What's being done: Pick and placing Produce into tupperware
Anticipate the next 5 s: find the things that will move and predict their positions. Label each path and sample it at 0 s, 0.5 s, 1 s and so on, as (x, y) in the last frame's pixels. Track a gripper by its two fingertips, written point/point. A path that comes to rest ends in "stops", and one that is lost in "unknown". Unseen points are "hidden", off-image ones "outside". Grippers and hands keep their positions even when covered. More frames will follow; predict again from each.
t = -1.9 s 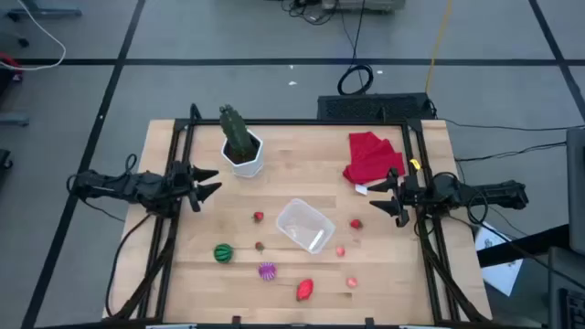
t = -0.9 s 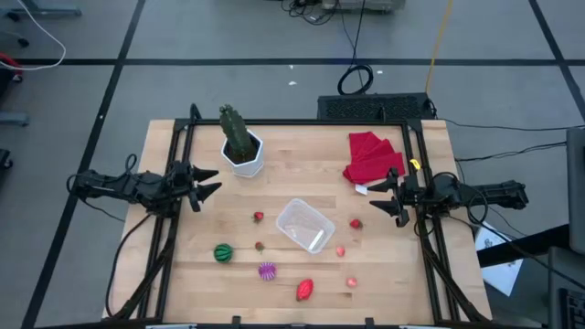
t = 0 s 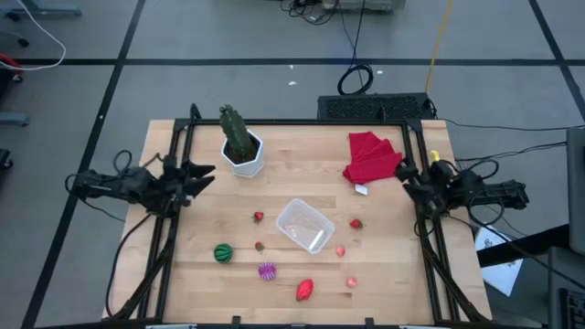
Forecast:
robot's left gripper: (216, 169)/(215, 180) (209, 163)/(209, 178) (237, 199)/(235, 215) (226, 215)/(230, 227) (212, 248)/(221, 262) (217, 251)/(225, 267) (217, 250)/(223, 271) (210, 242)/(220, 263) (214, 243)/(222, 264) stops
robot's right gripper: (401, 186)/(393, 175) (386, 181)/(381, 167) (366, 180)/(361, 166) (375, 177)/(370, 162) stops

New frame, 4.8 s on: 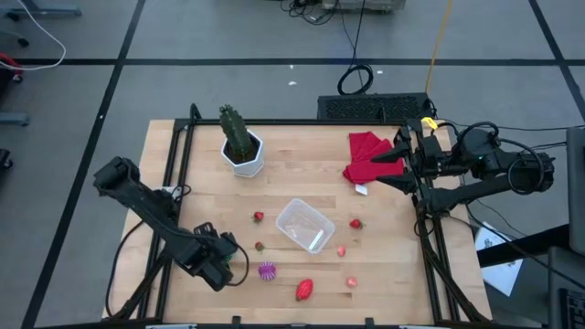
robot's left gripper: (219, 244)/(226, 265) (218, 242)/(226, 262) (218, 245)/(226, 265) (217, 246)/(225, 265) (218, 246)/(226, 265) (223, 243)/(231, 261) (223, 245)/(230, 261) (221, 248)/(228, 263) (221, 246)/(229, 261) (232, 237)/(240, 253) (250, 221)/(259, 237)

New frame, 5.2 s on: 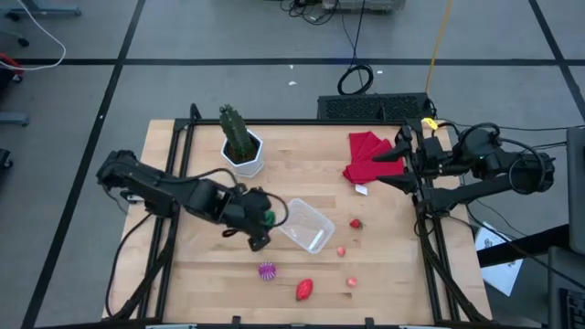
green toy watermelon: (266, 218) hidden hidden hidden hidden hidden hidden hidden hidden (316, 232) (313, 235)
robot's left gripper: (265, 209)/(273, 227) (296, 194)/(302, 214) (300, 193)/(307, 211) (301, 203)/(308, 220) (304, 213)/(313, 229) (302, 221)/(313, 236) (304, 222)/(315, 236) (303, 222)/(315, 237) (302, 220)/(317, 237) (272, 207)/(290, 225) (238, 228)/(257, 241)
robot's right gripper: (378, 176)/(374, 160) (391, 164)/(389, 149) (391, 136)/(398, 122) (401, 118)/(413, 107) stops

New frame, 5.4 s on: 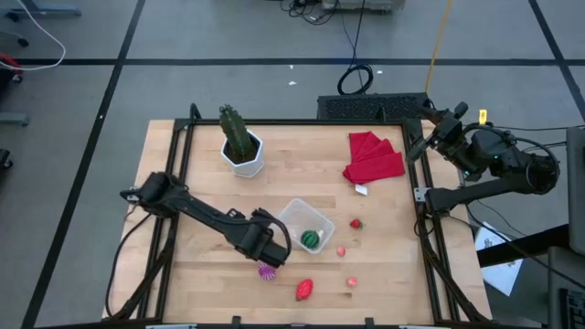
robot's left gripper: (242, 223)/(260, 238) (240, 229)/(252, 248) (249, 217)/(257, 237) (251, 211)/(261, 230) (251, 209)/(262, 226) (252, 211)/(263, 227) (252, 210)/(264, 226) (251, 210)/(263, 226) (251, 208)/(263, 224) (251, 212)/(260, 223) (255, 213)/(262, 221)
robot's right gripper: (400, 119)/(412, 107) (400, 119)/(412, 107) (391, 122)/(403, 110) stops

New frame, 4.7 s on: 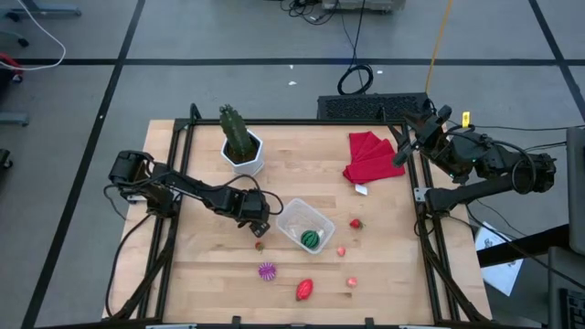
red toy strawberry: hidden hidden hidden hidden (261, 218) (271, 218) (294, 218) hidden hidden hidden hidden
robot's left gripper: (252, 212)/(261, 222) (257, 214)/(264, 221) (258, 217)/(263, 223) (251, 220)/(257, 226) (259, 219)/(264, 224) (270, 218)/(275, 225) (292, 218)/(296, 227) (299, 224)/(304, 233) (299, 222)/(305, 228) stops
robot's right gripper: (387, 123)/(399, 112) (387, 123)/(399, 112) (387, 123)/(399, 112) (387, 123)/(399, 112) (388, 123)/(399, 111) (388, 123)/(399, 111) (388, 122)/(400, 110) (401, 107)/(415, 96) stops

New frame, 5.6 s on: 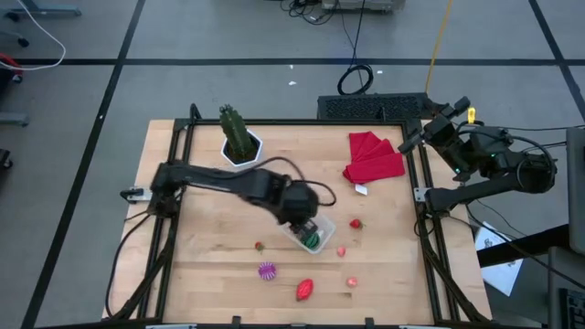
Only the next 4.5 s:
robot's left gripper: (295, 216)/(302, 224) (255, 244)/(266, 248) (254, 249)/(265, 248) (246, 246)/(257, 245) (252, 245)/(262, 245) stops

